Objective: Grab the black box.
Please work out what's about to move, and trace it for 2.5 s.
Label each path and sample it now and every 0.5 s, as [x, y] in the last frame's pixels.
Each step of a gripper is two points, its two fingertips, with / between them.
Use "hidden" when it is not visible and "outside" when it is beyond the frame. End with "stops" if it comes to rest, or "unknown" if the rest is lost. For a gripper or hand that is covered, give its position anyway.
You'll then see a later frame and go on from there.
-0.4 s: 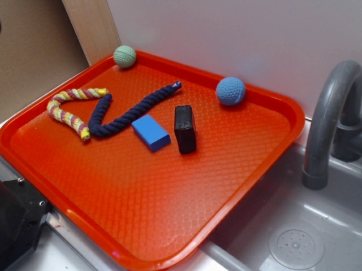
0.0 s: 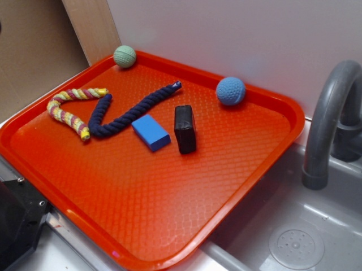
black box: [185, 129] [185, 129] [185, 129] [157, 105] [109, 65] [71, 33]
blue rectangular block: [151, 133] [151, 133] [151, 133] [154, 131] [160, 129] [164, 126]
robot gripper: outside outside [147, 108]/[196, 103] [142, 108]/[177, 101] [106, 66]/[117, 59] [78, 33]/[69, 25]

